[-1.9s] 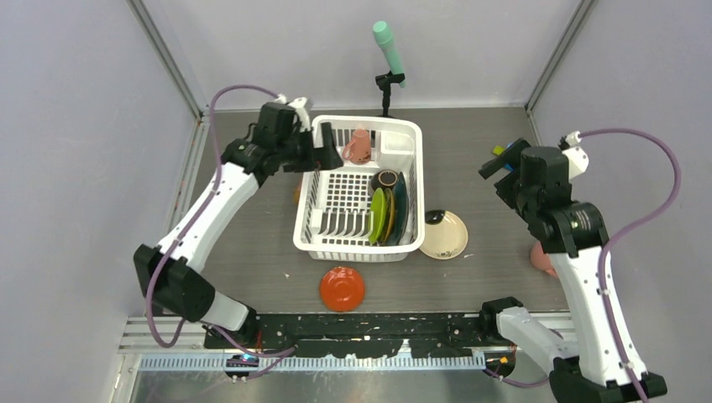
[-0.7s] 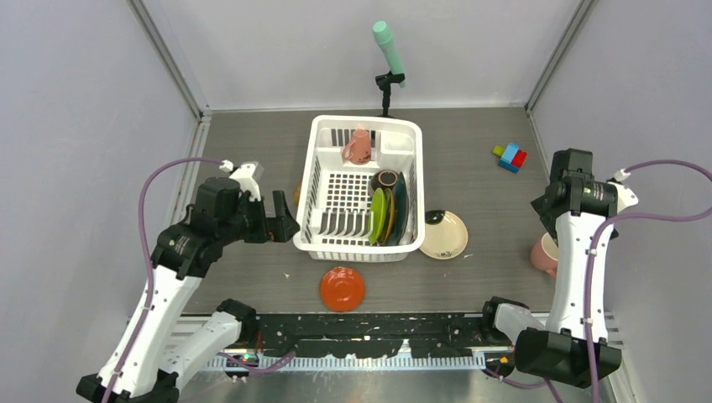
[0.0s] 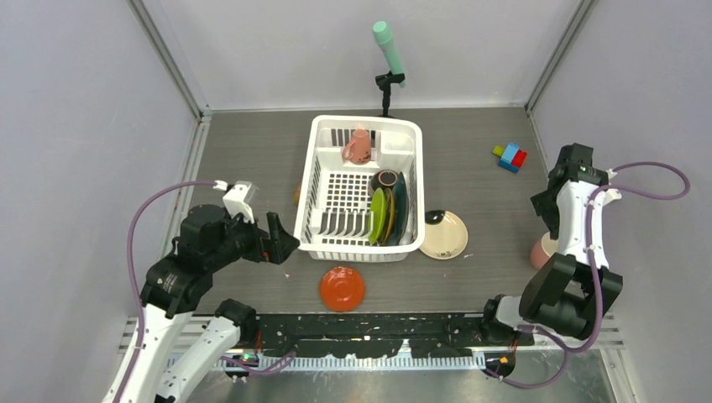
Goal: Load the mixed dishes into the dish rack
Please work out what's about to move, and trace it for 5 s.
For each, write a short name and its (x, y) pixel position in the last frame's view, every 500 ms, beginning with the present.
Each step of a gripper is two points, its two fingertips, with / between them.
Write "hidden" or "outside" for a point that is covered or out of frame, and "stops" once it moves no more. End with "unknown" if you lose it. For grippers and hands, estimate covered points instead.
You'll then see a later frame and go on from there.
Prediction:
large pink mug: (545, 256) (541, 250) (535, 208) (473, 146) (405, 137) (394, 137) (386, 148) (389, 148) (389, 153) (374, 147) (351, 152)
robot's left gripper: (269, 234)/(299, 239) (275, 235)/(304, 241) (297, 232)/(320, 235) (329, 197)/(343, 196) (355, 148)/(373, 157) (374, 142)/(385, 161) (377, 137)/(385, 157) (380, 136)/(383, 155) (382, 143)/(385, 160) (355, 134)/(365, 141) (334, 147)/(355, 148)
robot's right gripper: (542, 216)/(555, 238) (541, 239)/(541, 240) (537, 187)/(537, 189) (490, 123)/(489, 125) (418, 118)/(417, 121) (403, 118)/(403, 120) (397, 129)/(397, 131) (398, 128)/(398, 130) (400, 115)/(394, 140) (408, 118)/(409, 148) (438, 129)/(448, 158)

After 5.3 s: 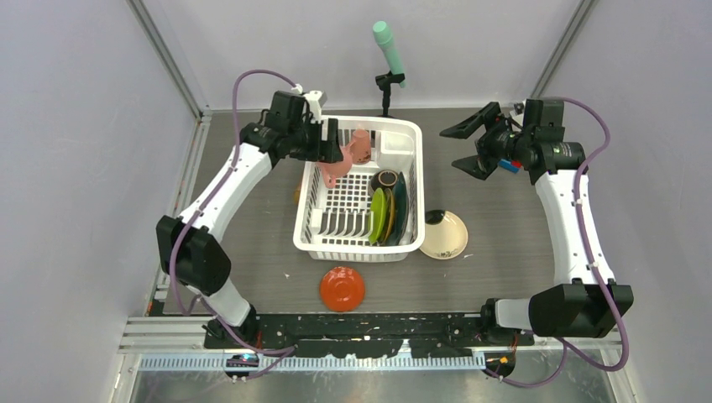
large pink mug: (336, 165) (338, 177) (339, 178) (338, 179) (337, 180) (336, 180) (336, 180) (336, 180) (336, 180) hidden hidden
cream plate with black patch: (443, 235) (443, 235) (443, 235) (443, 235) (443, 235) (443, 235) (441, 233) (447, 224) (470, 184) (460, 165) (439, 155)
robot's left gripper: (318, 154)/(342, 157) (322, 167)/(347, 173) (328, 166)/(351, 173) (326, 163)/(355, 172) (329, 156)/(358, 164) (334, 167)/(362, 174) (331, 186)/(357, 194) (326, 191)/(352, 201) (349, 195)/(368, 211) (379, 179)/(388, 216) (417, 168)/(415, 211)
robot's right gripper: (441, 134)/(453, 162) (446, 140)/(459, 167) (448, 157)/(463, 183) (454, 195)/(474, 221) (457, 214)/(476, 238) (458, 229)/(472, 247) (452, 244)/(462, 259) (455, 240)/(455, 241) (488, 202)/(488, 202) (485, 178)/(486, 178) (462, 174)/(462, 175)

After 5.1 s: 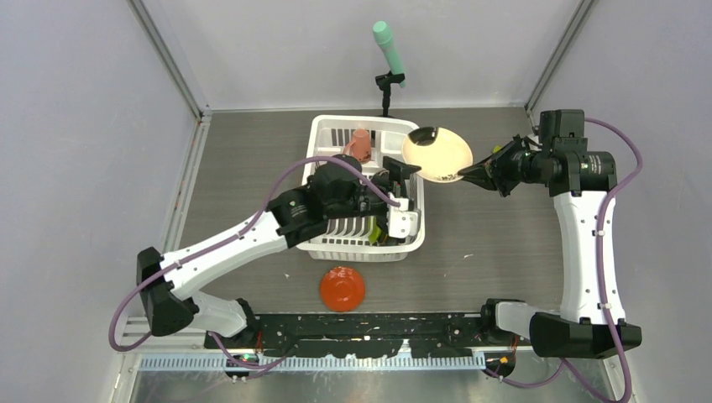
cream plate with black patch: (437, 154) (432, 155) (429, 157) (399, 149) (356, 156) (343, 175) (353, 200) (362, 215) (363, 216) stops
robot's left gripper: (420, 168)/(417, 210) (435, 175)/(431, 187) (429, 179)/(428, 181) (405, 148)/(406, 150) (342, 142)/(344, 143) (342, 169)/(344, 169) (359, 185)/(360, 184) (365, 197)/(367, 197) (356, 207)/(381, 196) (338, 196)/(369, 194) (293, 216)/(316, 215)
robot's right gripper: (462, 174)/(462, 174) (456, 175)/(456, 175) (453, 166)/(460, 181) (466, 152)/(484, 185) (486, 165)/(508, 197) (483, 167)/(505, 198) (483, 167)/(504, 198) (481, 171)/(503, 202) (479, 174)/(502, 204) (449, 192)/(471, 214) (420, 209)/(436, 220)

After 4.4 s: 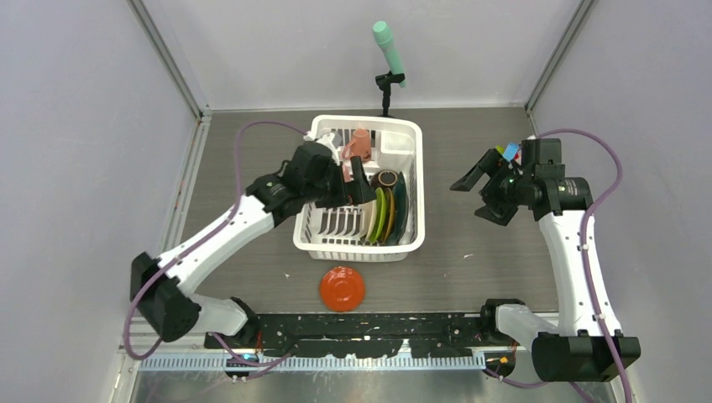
large pink mug: (336, 180) (336, 180) (336, 180) (337, 174) (339, 166) stops
cream plate with black patch: (368, 214) (368, 214) (368, 214) (369, 207) (371, 197) stops
red-orange saucer: (342, 288) (342, 288) (342, 288) (342, 288) (342, 288) (342, 288) (342, 288) (342, 288) (352, 287) (355, 278) (358, 250)
white dish rack: (359, 188) (359, 188) (359, 188) (360, 183) (362, 174) stops
robot's left gripper: (344, 199)/(375, 195) (293, 211)/(319, 211) (297, 219)/(305, 218) (299, 213)/(302, 213) (304, 198)/(307, 198) (278, 206)/(308, 204) (300, 272)/(325, 270) (308, 289)/(324, 285) (332, 286)/(334, 285) (338, 272)/(339, 272) (336, 246)/(337, 246)
robot's right gripper: (453, 187)/(476, 210) (421, 207)/(437, 219) (415, 211)/(421, 215) (415, 208)/(420, 211) (417, 194)/(422, 197) (427, 183)/(448, 197) (436, 202)/(458, 217) (437, 205)/(459, 219) (437, 206)/(459, 220) (442, 197)/(463, 209) (423, 184)/(437, 194)

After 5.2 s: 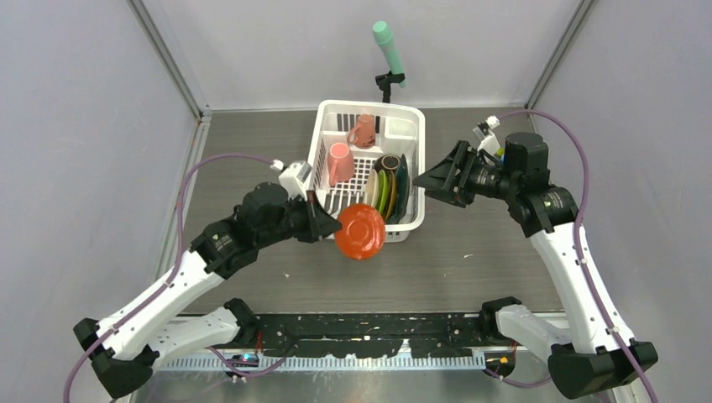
red-orange saucer: (359, 230) (370, 188) (375, 179) (370, 178) (366, 177) (359, 185) (352, 178) (340, 183) (341, 181) (345, 180) (348, 189)
robot's left gripper: (339, 223)/(340, 223) (348, 182)/(349, 182) (352, 175)/(353, 174) (333, 171)/(347, 165) (281, 186)/(308, 180) (297, 193)/(317, 199) (332, 190)/(338, 206) (343, 195)/(345, 211) (341, 192)/(341, 194) (346, 178)/(347, 179) (348, 180)/(349, 180)
robot's right gripper: (414, 181)/(425, 191) (395, 179)/(405, 189) (391, 170)/(394, 174) (391, 175)/(391, 176) (384, 172)/(385, 172) (374, 177)/(374, 178) (368, 174)/(368, 174) (356, 180)/(356, 181) (354, 179)/(357, 181) (391, 151)/(416, 172) (421, 152)/(445, 175)

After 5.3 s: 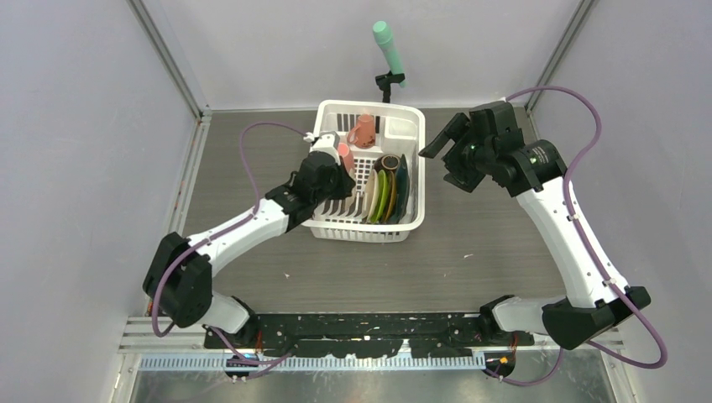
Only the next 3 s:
robot's left gripper: (352, 182)/(353, 182) (350, 191)/(358, 190) (325, 176)/(357, 176) (231, 178)/(265, 167) (226, 221)/(258, 211) (243, 206)/(273, 204) (241, 197)/(272, 194)
robot's right gripper: (422, 153)/(446, 176) (424, 153)/(447, 176) (439, 165)/(464, 182) (464, 175)/(493, 187) (471, 182)/(499, 192) (475, 196)/(502, 204) (475, 188)/(504, 199)

